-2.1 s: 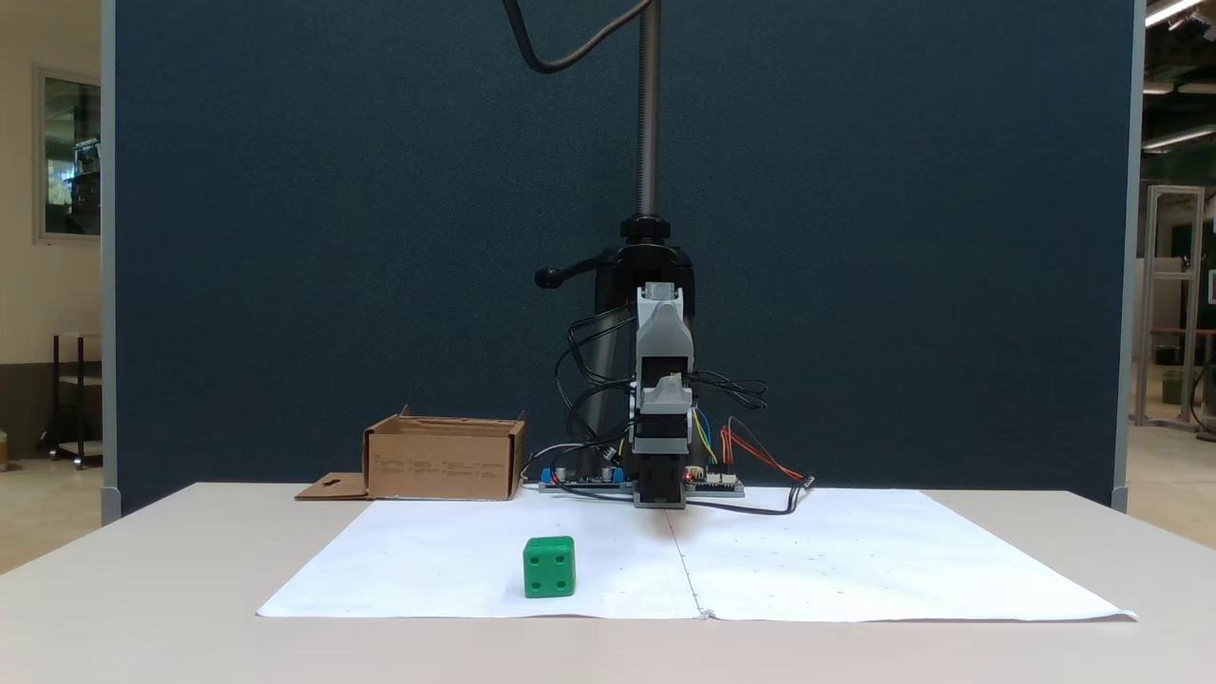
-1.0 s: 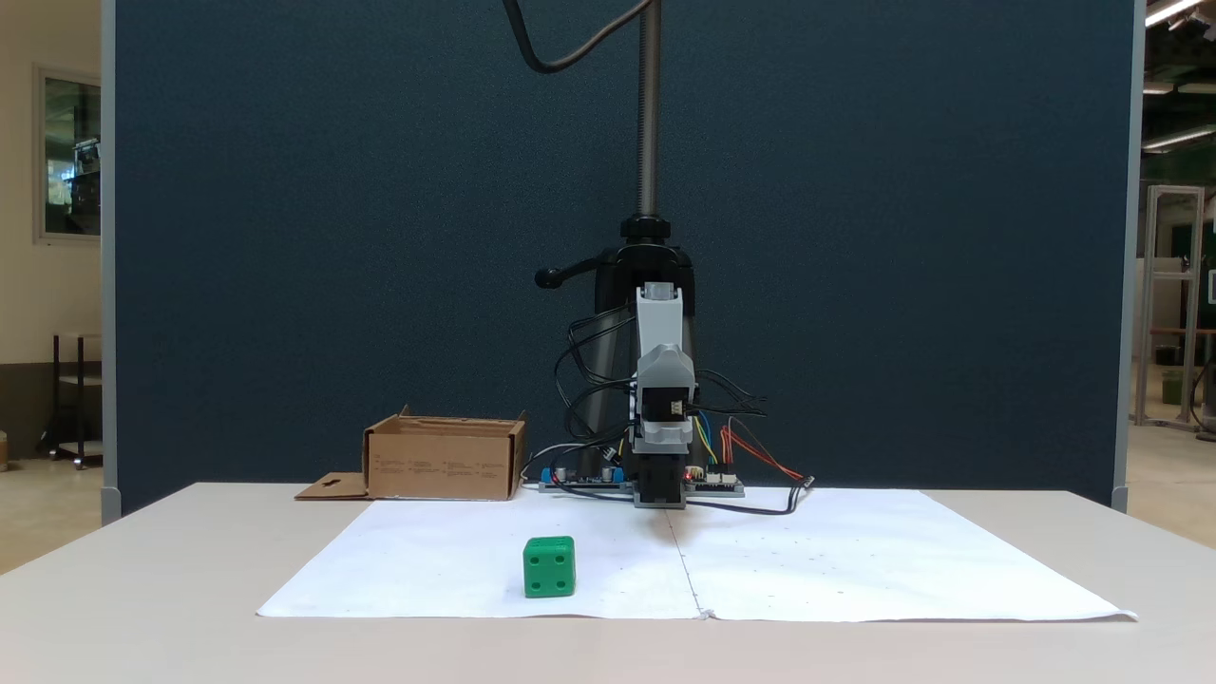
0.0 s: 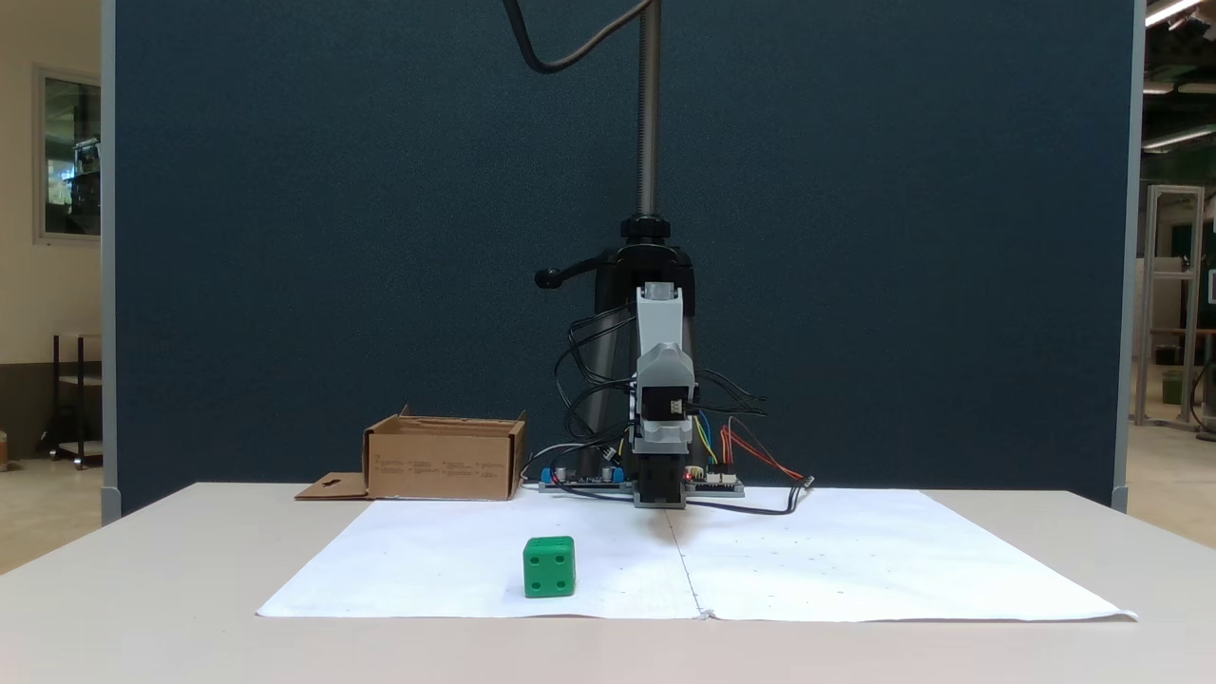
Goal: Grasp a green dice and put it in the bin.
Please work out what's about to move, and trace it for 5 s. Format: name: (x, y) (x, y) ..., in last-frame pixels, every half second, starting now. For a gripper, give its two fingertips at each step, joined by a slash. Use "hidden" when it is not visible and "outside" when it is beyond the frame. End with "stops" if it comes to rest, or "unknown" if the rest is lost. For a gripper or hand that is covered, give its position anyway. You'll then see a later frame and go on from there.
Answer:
gripper: (670, 358)/(673, 420) (671, 354)/(673, 417) (674, 333)/(677, 394) (662, 287)/(664, 353) (640, 212)/(644, 278) (606, 297)/(621, 333) (592, 369)/(604, 382) (564, 381)/(572, 394) (565, 429)/(572, 432) (554, 443)/(562, 447) (549, 477)/(558, 476)

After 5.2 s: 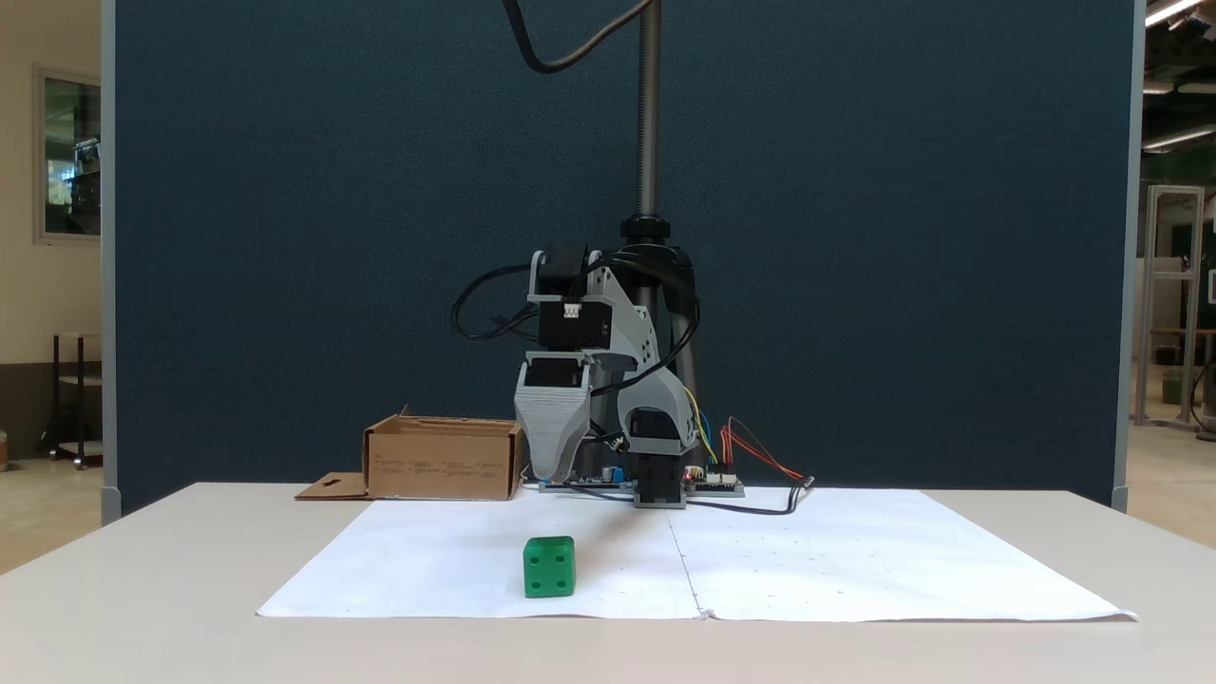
gripper: (542, 483)/(553, 480) (538, 496)/(550, 490) (542, 513)/(553, 504) (535, 524)/(548, 512) (527, 549)/(542, 532) (525, 558)/(540, 541) (521, 558)/(537, 541) (521, 557)/(532, 541) (528, 558)/(537, 542) (536, 586)/(543, 566) (527, 599)/(536, 578)

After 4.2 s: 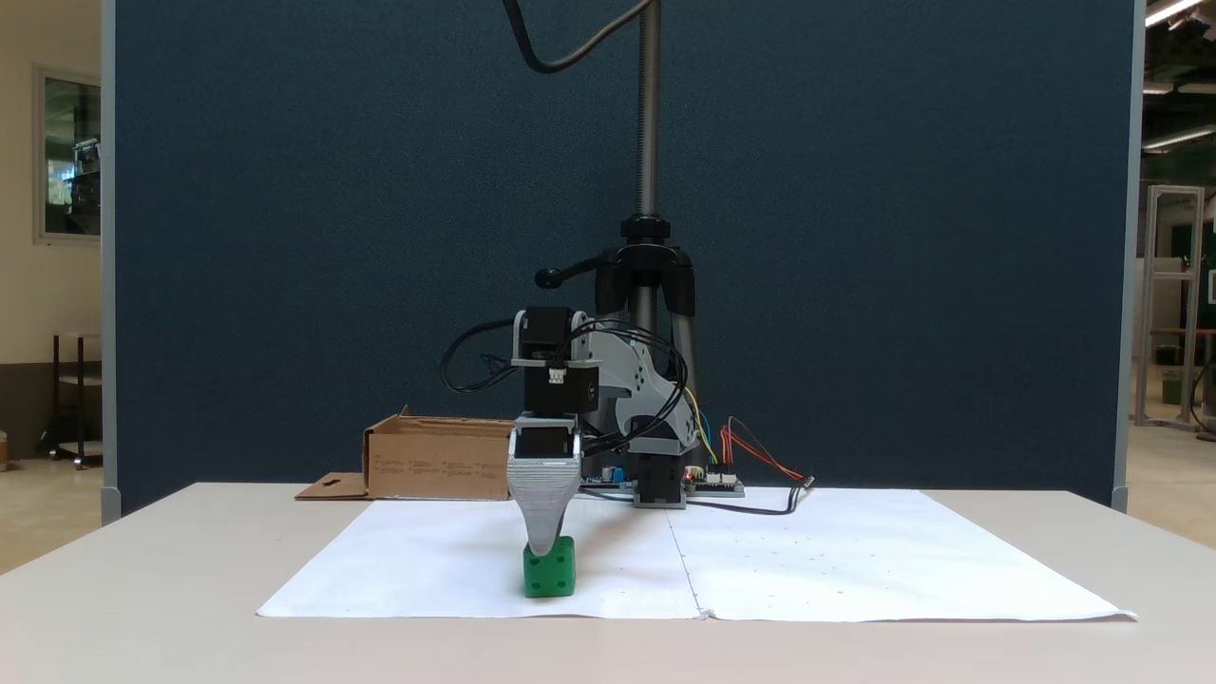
green dice: (549, 566) (549, 566) (549, 566) (550, 566) (550, 566) (551, 566) (556, 451) (551, 356) (504, 338) (458, 327) (431, 357)
gripper: (536, 559)/(544, 543) (534, 593)/(541, 572) (517, 599)/(530, 578) (519, 600)/(533, 579) (531, 600)/(541, 582) (539, 598)/(544, 587) (505, 549)/(520, 543) (548, 342)/(560, 357) (469, 352)/(494, 361) (413, 336)/(439, 347) (403, 366)/(427, 375)

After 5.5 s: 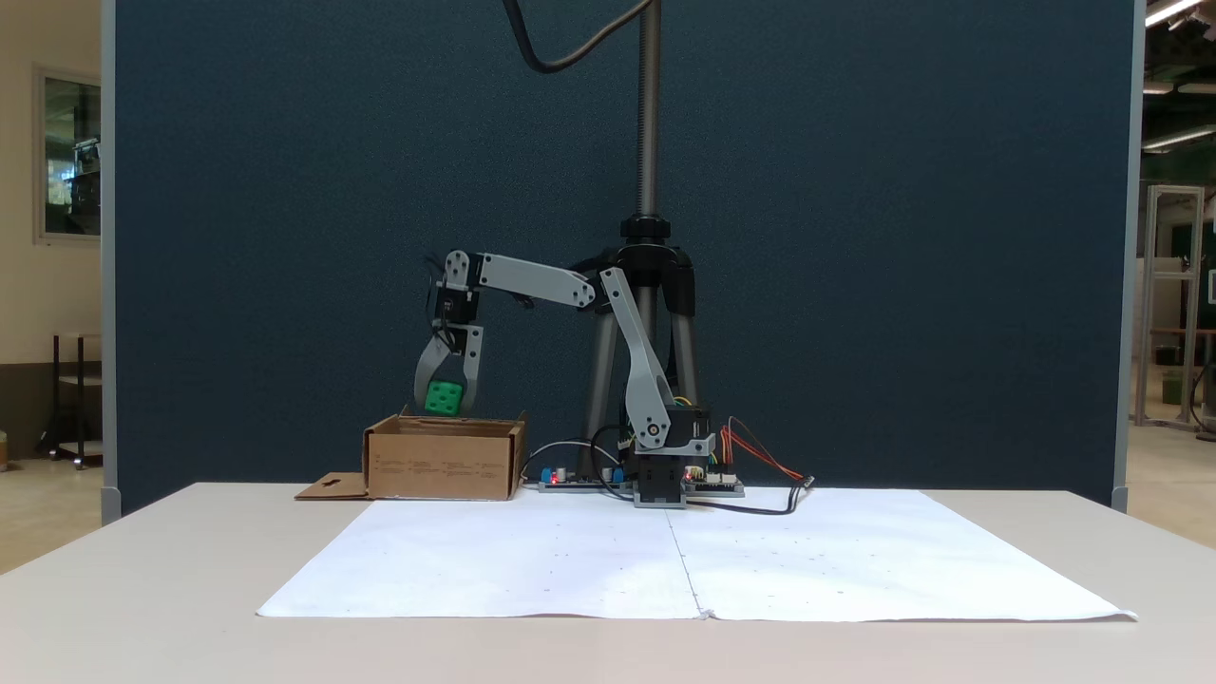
gripper: (414, 415)/(440, 419) (396, 420)/(442, 426) (381, 354)/(426, 373) (408, 285)/(454, 324) (631, 242)/(639, 298) (670, 242)/(672, 304) (670, 246)/(672, 314) (669, 215)/(671, 283) (668, 255)/(670, 319) (667, 278)/(669, 338) (670, 298)/(671, 356)

